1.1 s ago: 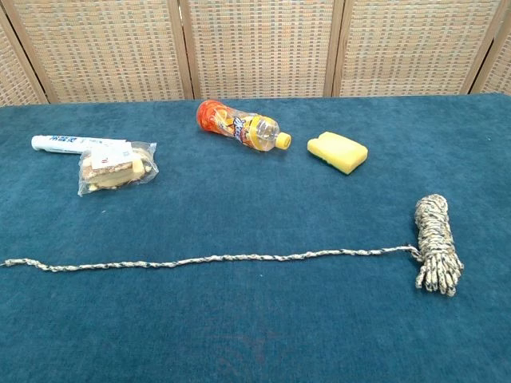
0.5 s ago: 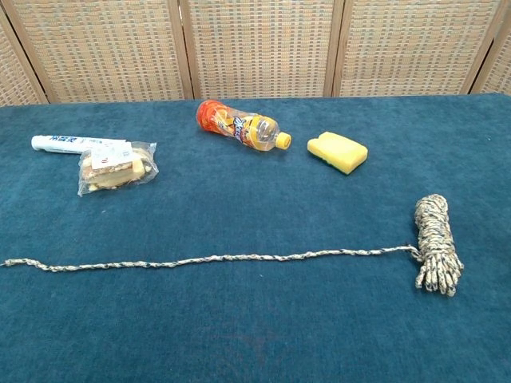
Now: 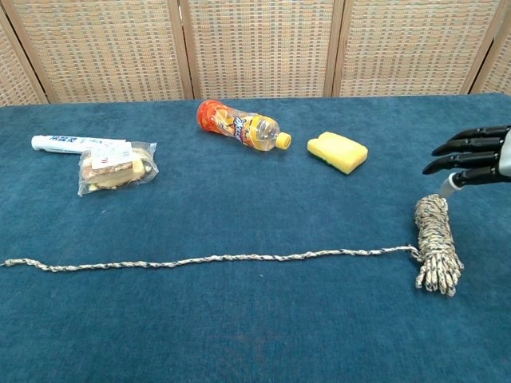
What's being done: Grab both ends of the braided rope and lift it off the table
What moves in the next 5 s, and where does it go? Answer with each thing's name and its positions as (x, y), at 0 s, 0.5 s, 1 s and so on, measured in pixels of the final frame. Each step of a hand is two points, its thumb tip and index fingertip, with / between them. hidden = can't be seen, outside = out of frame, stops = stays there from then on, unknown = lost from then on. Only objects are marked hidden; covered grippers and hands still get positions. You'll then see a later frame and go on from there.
braided rope bundle: (348, 251) (348, 251) (349, 252) (343, 250) (338, 246) (336, 246) (336, 246) (337, 246) (337, 246) (328, 234) (289, 183)
left robot hand: outside outside outside outside (11, 234)/(29, 206) (55, 266)/(67, 245) (62, 269)/(68, 260) (64, 272)/(69, 265) (65, 274)/(69, 268) (59, 252)/(61, 247) (37, 204)/(39, 200)
right robot hand: (509, 217)/(441, 197) (480, 237)/(407, 219) (456, 239)/(417, 231) (442, 232)/(417, 223) (433, 224)/(408, 214) (431, 225)/(406, 214) (431, 225)/(406, 214) (432, 228)/(406, 217) (432, 228)/(407, 217) (419, 215)/(394, 199) (363, 166)/(342, 144)

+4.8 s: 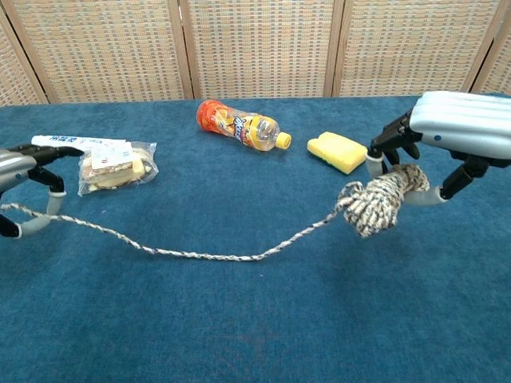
braided rope bundle: (316, 219) (248, 130) (205, 84) (196, 113) (207, 140) (210, 153) (197, 138) (185, 67) (208, 24) (247, 26) (257, 30)
left robot hand: (50, 219)/(51, 215) (19, 183)/(20, 178) (4, 155)/(5, 151) (23, 91)/(26, 87) outside outside outside outside (126, 34)/(126, 25) (97, 121)/(98, 117) (76, 148)/(77, 144)
right robot hand: (402, 197)/(378, 178) (305, 119)/(288, 93) (241, 76)/(232, 47) (235, 109)/(230, 84) (232, 146)/(224, 124) (225, 166)/(215, 144) (215, 152)/(203, 126) (200, 78)/(190, 48) (212, 10)/(200, 0) (254, 3)/(242, 0) (269, 17)/(255, 0)

